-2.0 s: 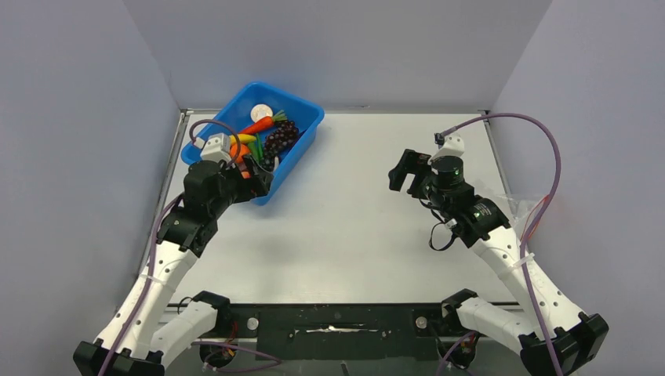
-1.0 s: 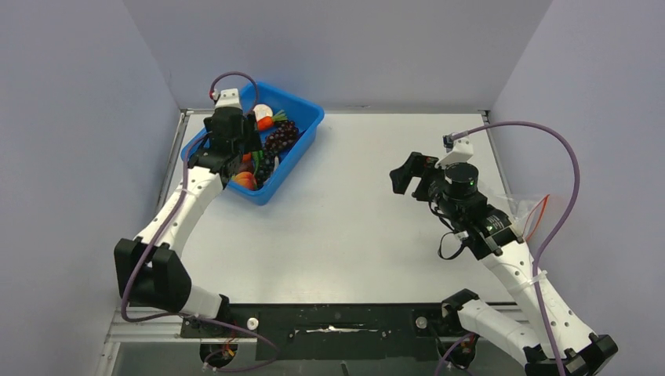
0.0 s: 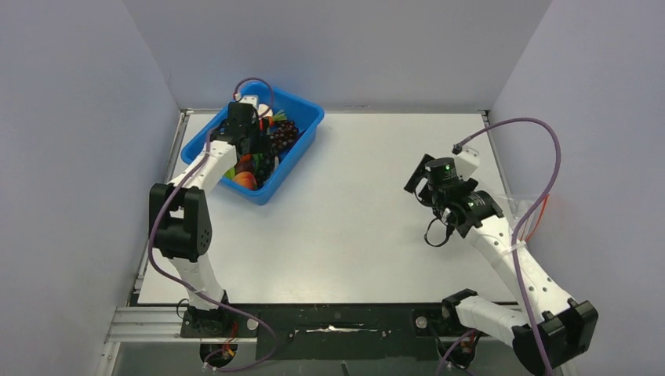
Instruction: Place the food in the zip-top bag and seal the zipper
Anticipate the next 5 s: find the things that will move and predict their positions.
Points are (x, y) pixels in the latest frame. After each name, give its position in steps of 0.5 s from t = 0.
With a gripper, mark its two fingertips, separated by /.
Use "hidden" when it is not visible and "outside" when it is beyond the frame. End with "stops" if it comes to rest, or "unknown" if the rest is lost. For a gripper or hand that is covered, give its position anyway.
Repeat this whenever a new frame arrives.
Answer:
clear zip-top bag with red zipper: (504, 217) (504, 217) (503, 217) (498, 215) (465, 205) (399, 202) (376, 203) (376, 203) (376, 203) (375, 201) (364, 197)
robot's left gripper: (246, 147)/(266, 146) (274, 163)/(294, 165) (267, 193)/(286, 197) (263, 193)/(283, 197) (263, 193)/(282, 197) (263, 193)/(282, 197) (263, 193)/(283, 197) (261, 193)/(280, 196) (262, 192)/(281, 196) (262, 193)/(281, 197) (293, 196)/(306, 199)
robot's right gripper: (416, 183)/(443, 198) (446, 205)/(466, 220) (453, 210)/(471, 222) (457, 216)/(459, 217) (431, 212)/(431, 212) (370, 211)/(370, 211) (354, 200)/(367, 199) (408, 180)/(418, 183) (411, 192)/(417, 193) (407, 197)/(407, 197) (385, 185)/(385, 185)

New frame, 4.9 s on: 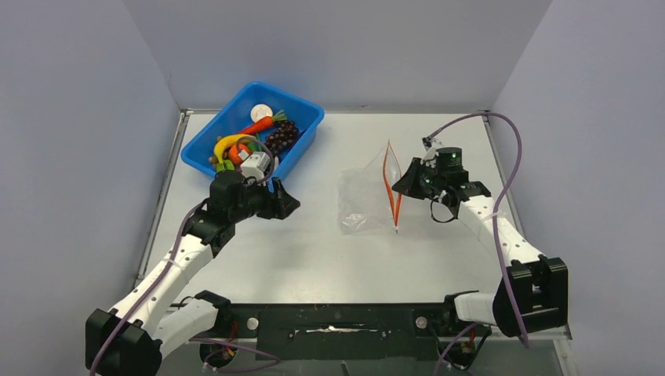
clear zip-top bag with red zipper: (371, 197) (338, 197) (319, 200) (320, 203) (318, 203) (315, 203) (324, 198) (338, 194) (350, 200) (381, 189) (368, 191)
robot's left gripper: (284, 199)/(299, 202) (307, 184)/(317, 187) (315, 181)/(324, 183) (318, 187)/(327, 187) (318, 186)/(325, 186) (319, 187)/(324, 186) (315, 187)/(315, 187) (307, 182)/(307, 182) (300, 183)/(314, 184) (273, 159)/(293, 159) (234, 158)/(254, 155)
robot's right gripper: (394, 188)/(394, 188) (359, 185)/(359, 185) (338, 191)/(338, 191) (333, 193)/(333, 193) (329, 195)/(329, 195) (329, 195)/(329, 195) (349, 197)/(349, 197) (378, 185)/(378, 185) (367, 191)/(367, 191) (403, 179)/(403, 179) (353, 203)/(353, 203)

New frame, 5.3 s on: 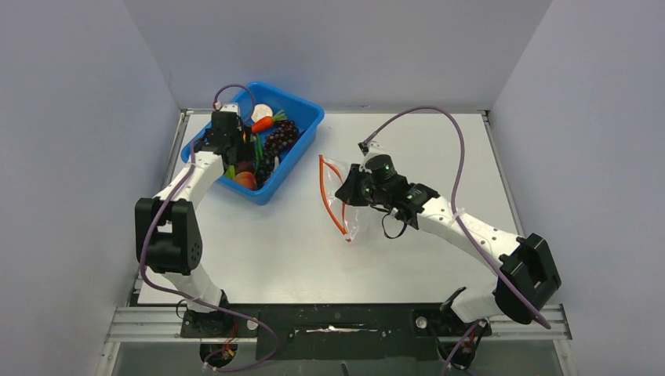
clear zip-top bag with red zipper: (344, 197) (350, 198) (353, 197) (355, 199) (369, 200) (382, 200) (373, 203) (342, 201) (333, 203) (339, 209) (346, 215)
orange toy fruit: hidden (239, 153) (239, 153) (239, 153) (241, 152) (251, 156) (278, 176) (308, 194) (318, 196) (319, 200) (320, 205)
robot's left gripper: (227, 156)/(248, 154) (227, 157)/(248, 156) (227, 156)/(246, 154) (231, 156)/(247, 154) (230, 147)/(247, 144) (236, 152)/(253, 149) (269, 185)/(283, 183) (303, 197)/(310, 195) (312, 200)/(319, 198) (313, 203)/(322, 201) (311, 211)/(323, 208)
robot's right gripper: (339, 194)/(339, 194) (343, 196)/(343, 196) (345, 194)/(345, 194) (348, 197)/(348, 197) (367, 199)/(367, 199) (398, 184)/(398, 184) (359, 201)/(359, 201) (338, 198)/(338, 198) (328, 201)/(328, 201) stops

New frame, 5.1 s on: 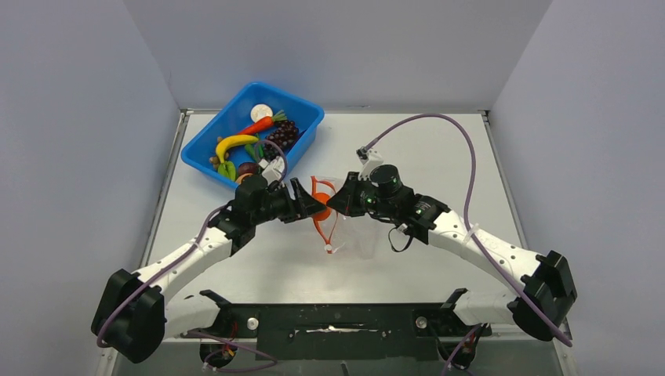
clear zip-top bag with red zipper: (347, 216) (337, 213) (328, 210) (329, 202) (330, 194) (346, 197) (367, 201) (384, 211) (377, 222) (365, 218) (359, 213)
orange toy fruit: (320, 206) (325, 210) (329, 214) (323, 210) (318, 207) (347, 215) (374, 222) (394, 233) (402, 241) (386, 237) (377, 234)
robot's left gripper: (313, 210)/(324, 207) (306, 207)/(321, 205) (294, 199)/(310, 198) (308, 203)/(313, 202) (323, 174)/(323, 174) (325, 186)/(325, 186) (322, 189)/(333, 189) (286, 184)/(308, 185) (249, 168)/(273, 168) (205, 165)/(230, 165) (196, 153)/(218, 155)
robot's right gripper: (329, 203)/(329, 203) (330, 203)/(330, 203) (335, 200)/(335, 200) (339, 200)/(339, 200) (361, 195)/(361, 195) (367, 188)/(367, 188) (385, 198)/(385, 198) (403, 197)/(403, 197) (363, 212)/(363, 212) (351, 209)/(351, 209) (353, 204)/(353, 204)

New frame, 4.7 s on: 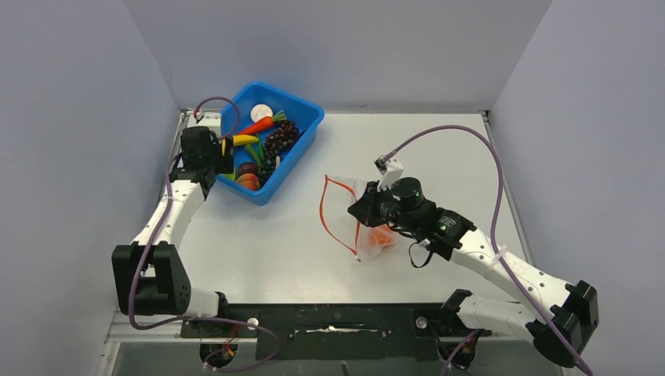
clear zip-top bag with red zipper: (361, 217) (358, 211) (357, 208) (356, 206) stops
yellow toy banana: (233, 143) (233, 143) (234, 143) (238, 141) (244, 139) (249, 139) (253, 137) (261, 141) (278, 154) (294, 167) (307, 178)
robot's left gripper: (200, 159)/(224, 160) (202, 153)/(222, 156) (211, 152)/(226, 155) (220, 155)/(230, 157) (222, 149)/(226, 150) (230, 145)/(232, 145) (231, 143)/(233, 143) (236, 150)/(238, 150) (247, 163)/(250, 163) (271, 182)/(274, 183) (285, 188)/(287, 189)
robot's right gripper: (351, 208)/(351, 208) (354, 202)/(354, 202) (354, 198)/(354, 198) (356, 196)/(356, 196) (357, 194)/(357, 194) (358, 194)/(358, 194) (359, 194)/(359, 194) (359, 192)/(359, 192) (355, 187)/(355, 187) (352, 183)/(352, 183) (348, 184)/(348, 184)

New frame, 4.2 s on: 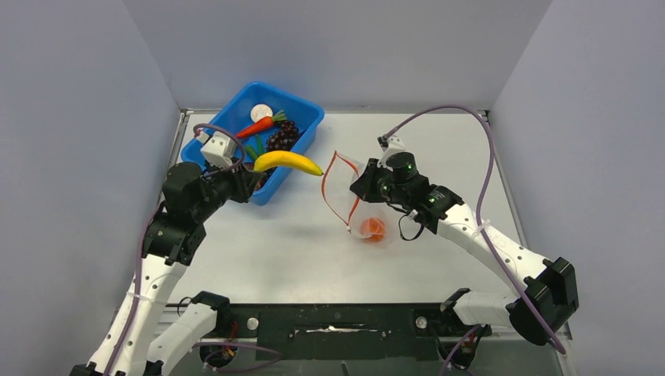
clear zip-top bag with red zipper: (356, 200) (354, 202) (352, 203) (349, 204) (345, 202) (338, 198) (338, 194) (348, 190) (354, 189) (351, 191) (349, 193)
orange toy fruit: (372, 230) (371, 228) (371, 227) (370, 226) (363, 225) (349, 223) (345, 221) (356, 219) (363, 217) stops
yellow toy banana: (287, 161) (300, 172) (312, 183) (325, 194) (330, 200) (330, 204) (334, 204) (347, 204) (355, 204) (352, 208) (349, 210)
robot's left gripper: (258, 172)/(260, 172) (279, 185)/(281, 186) (288, 191)/(291, 193) (298, 194)/(301, 195) (308, 196)/(313, 199) (303, 195)/(313, 200) (305, 194)/(318, 198) (320, 190)/(320, 190) (338, 178)/(338, 178) (322, 186)/(330, 188) (286, 156)/(305, 159)
robot's right gripper: (353, 187)/(353, 187) (352, 183)/(352, 183) (345, 186)/(345, 186) (339, 193)/(339, 193) (339, 192)/(339, 192) (343, 189)/(343, 189) (345, 192)/(345, 192) (346, 191)/(346, 191) (372, 180)/(372, 180) (359, 190)/(359, 190) (357, 186)/(357, 186)

